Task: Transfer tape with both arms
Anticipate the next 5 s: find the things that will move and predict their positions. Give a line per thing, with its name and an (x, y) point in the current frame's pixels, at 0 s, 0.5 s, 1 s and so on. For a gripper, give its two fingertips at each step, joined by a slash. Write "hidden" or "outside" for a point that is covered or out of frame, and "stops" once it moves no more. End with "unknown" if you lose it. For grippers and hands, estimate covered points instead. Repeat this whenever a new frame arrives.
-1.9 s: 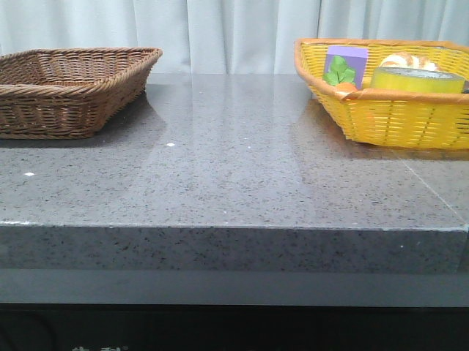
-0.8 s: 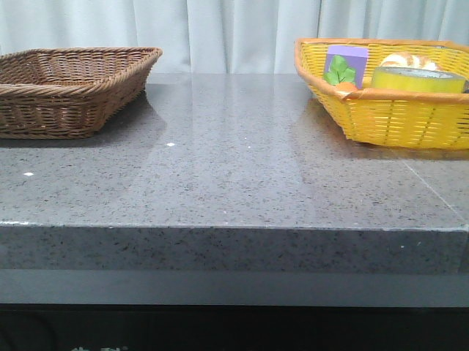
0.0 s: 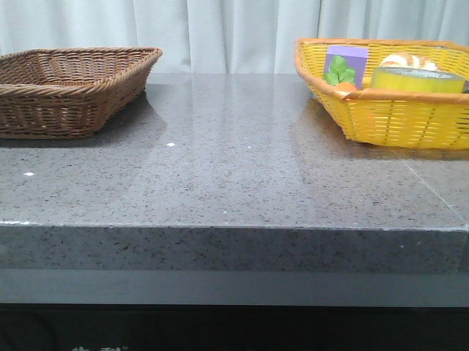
yellow tape roll: (418, 89) (418, 89) (418, 89) (418, 89) (418, 89) (418, 89) (421, 86) (420, 49) (346, 13) (212, 52) (214, 112)
robot's right gripper: outside outside outside outside (468, 11)/outside (439, 71)/outside (443, 95)/(460, 97) (454, 58)/outside outside (232, 57)/(248, 55) (235, 103)/(254, 98)

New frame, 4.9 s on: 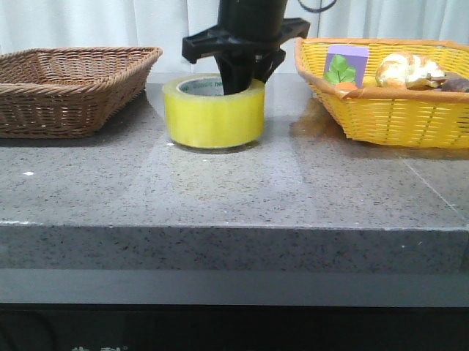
yellow tape roll: (214, 111) (214, 115) (214, 118) (215, 121) (215, 121) (215, 121) (215, 121) (213, 121) (208, 121) (162, 88) (102, 44)
robot's left gripper: outside outside outside outside outside outside (188, 35)/(218, 47) (211, 106)/(239, 121) (223, 127)/(237, 135) (223, 121)/(233, 126) (212, 8)/(223, 10)
robot's right gripper: (238, 101)/(252, 97) (223, 31)/(254, 29) outside outside outside stops

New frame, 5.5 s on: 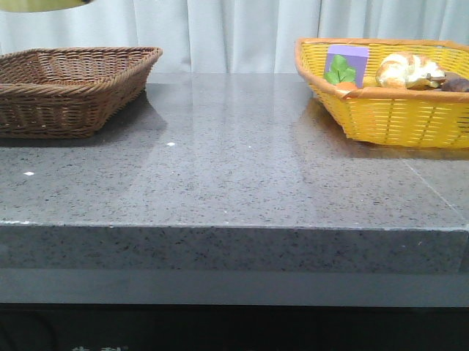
yellow tape roll: (40, 0) (43, 61) (55, 84) stops
robot's left gripper: outside (59, 55)/(71, 57) (56, 59)/(83, 64) outside outside outside outside stops

